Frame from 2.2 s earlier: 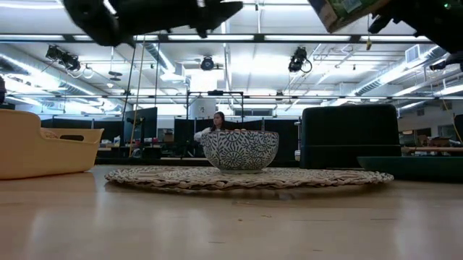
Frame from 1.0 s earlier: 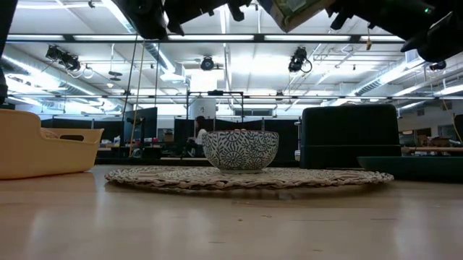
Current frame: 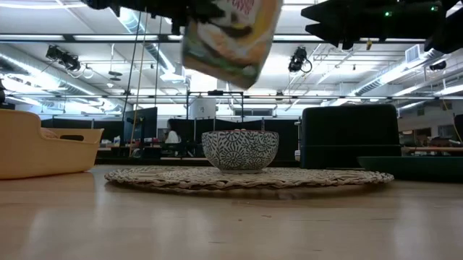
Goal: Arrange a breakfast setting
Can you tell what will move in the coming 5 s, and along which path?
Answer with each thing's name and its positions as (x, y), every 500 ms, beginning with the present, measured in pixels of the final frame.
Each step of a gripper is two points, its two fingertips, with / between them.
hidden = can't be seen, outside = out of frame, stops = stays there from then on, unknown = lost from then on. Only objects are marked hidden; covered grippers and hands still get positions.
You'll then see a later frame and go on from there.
yellow cereal box: (233, 30) (196, 71) (147, 92) (126, 108) (117, 115) (115, 115) stops
robot's left gripper: (219, 18)/(223, 12) (189, 69)/(189, 69) (148, 86)/(149, 86) (123, 103)/(124, 103) (118, 116)/(125, 117) (102, 129)/(121, 131) (88, 136)/(108, 138) (75, 119)/(96, 121) (37, 108)/(61, 102) (21, 106)/(45, 101) (14, 111)/(51, 109)
robot's right gripper: (302, 13)/(305, 28) (303, 9)/(305, 26) (299, 19)/(302, 35) (299, 19)/(301, 35) (299, 21)/(301, 39) (298, 25)/(301, 42) (296, 30)/(301, 47) (296, 37)/(300, 53) (296, 51)/(300, 63) (296, 50)/(300, 64) (299, 55)/(299, 69)

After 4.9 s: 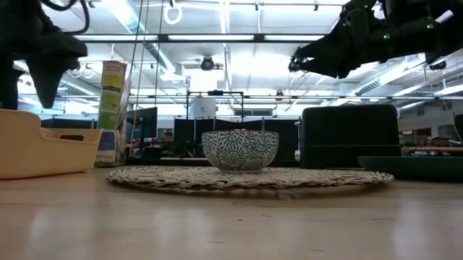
yellow plastic basket: (41, 146) (41, 146) (41, 146) (42, 146) (43, 146) (49, 146) (52, 146) (54, 147) stops
red and yellow apple: (42, 149) (42, 149) (42, 149) (48, 149) (54, 149) hidden hidden hidden hidden (141, 84) (178, 105)
robot's left gripper: (12, 111)/(47, 108) (12, 114)/(53, 116) (7, 127)/(48, 134) (25, 129)/(64, 131) (23, 146)/(61, 149) (48, 152)/(83, 150) (50, 153)/(85, 154) (60, 153)/(91, 153) (67, 147)/(96, 147) (125, 95)/(147, 85) (174, 111)/(196, 106)
robot's right gripper: (298, 53)/(299, 67) (302, 56)/(300, 71) (304, 55)/(300, 69) (304, 54)/(300, 68) (306, 54)/(300, 69) (307, 55)/(300, 70) (309, 55)/(301, 72) (310, 56)/(301, 73) (310, 56)/(301, 71) (312, 39)/(300, 53) (305, 41)/(297, 53)

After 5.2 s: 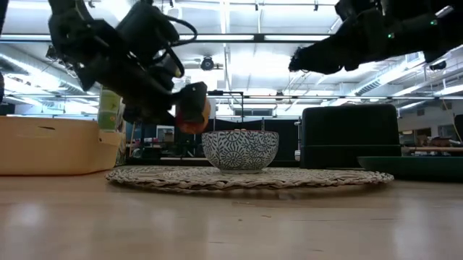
red and yellow apple: (192, 113) (202, 127) (204, 137) (206, 134) (211, 114) (215, 90) (218, 82) (221, 81) (221, 82) (221, 82) (214, 109)
robot's left gripper: (181, 123)/(202, 121) (189, 128)/(212, 125) (188, 147)/(211, 147) (191, 144)/(213, 143) (201, 128)/(223, 127) (206, 96)/(226, 96) (204, 91)/(224, 92) (208, 91)/(227, 93) (208, 90)/(228, 92) (206, 91)/(226, 94) (194, 100)/(211, 103)
robot's right gripper: (297, 56)/(291, 65) (294, 56)/(288, 67) (294, 57)/(288, 68) (292, 52)/(287, 64) (271, 48)/(273, 58) (228, 47)/(231, 54) (224, 51)/(227, 58) (223, 49)/(224, 53) (224, 51)/(224, 51) (224, 55)/(224, 55) (223, 68)/(223, 69)

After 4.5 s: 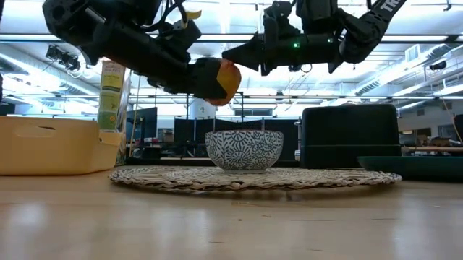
red and yellow apple: (221, 82) (214, 109) (208, 135) (209, 145) stops
dark teal plate: (423, 168) (423, 168) (423, 168) (423, 168) (423, 168) (423, 168) (423, 168) (423, 168) (423, 168) (418, 165) (413, 160)
robot's left gripper: (206, 91)/(226, 94) (194, 100)/(211, 103) (179, 77)/(191, 76) (175, 73)/(186, 70) (175, 72)/(187, 70) (175, 72)/(187, 70) (177, 73)/(187, 69) stops
robot's right gripper: (224, 55)/(224, 55) (223, 68)/(223, 69) (207, 105)/(207, 105) (204, 117)/(205, 117) (204, 117)/(205, 118) (203, 110)/(207, 112) (244, 99)/(246, 101) (375, 130)/(377, 129) (393, 162)/(394, 159) (406, 173)/(406, 172) (411, 157)/(411, 156)

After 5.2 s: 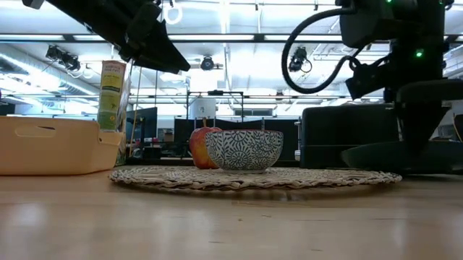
dark teal plate: (412, 157) (407, 149) (411, 131) (409, 114) (375, 82) (341, 49) (209, 58) (150, 99) (143, 143) (140, 159) (140, 159)
robot's left gripper: (179, 71)/(189, 69) (179, 71)/(189, 69) (179, 71)/(189, 68) (179, 71)/(189, 68) (179, 71)/(189, 68) (180, 70)/(191, 66) (180, 69)/(191, 65) (183, 65)/(190, 69) (185, 63)/(200, 52) (191, 62)/(203, 45) (194, 53)/(205, 37)
robot's right gripper: (416, 156)/(415, 156) (427, 150)/(426, 149) outside outside outside (445, 67)/(441, 67) (330, 80)/(327, 79) (241, 151)/(239, 150) (240, 158)/(231, 154) (262, 67)/(246, 66) (309, 63)/(308, 63)

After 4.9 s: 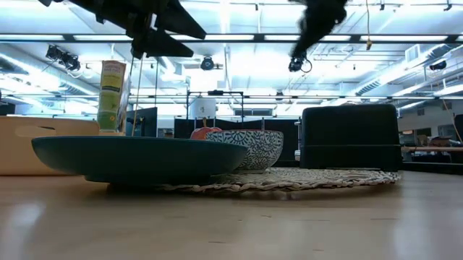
slice of toast: hidden hidden hidden (350, 113) (335, 85) (290, 40) (221, 45) (182, 91) (171, 131) hidden hidden
robot's left gripper: (194, 54)/(206, 37) (194, 53)/(205, 36) (194, 53)/(205, 37) (194, 53)/(205, 37) (194, 28)/(204, 10) (186, 8)/outside (185, 3)/outside outside outside outside (220, 8)/outside
robot's right gripper: (294, 56)/(292, 57) (340, 92)/(340, 91) (347, 108)/(348, 108) (347, 112)/(347, 112) (343, 75)/(343, 75) (304, 23)/(303, 23) outside (189, 94)/(188, 92) (203, 90)/(198, 81) outside/(330, 5) outside

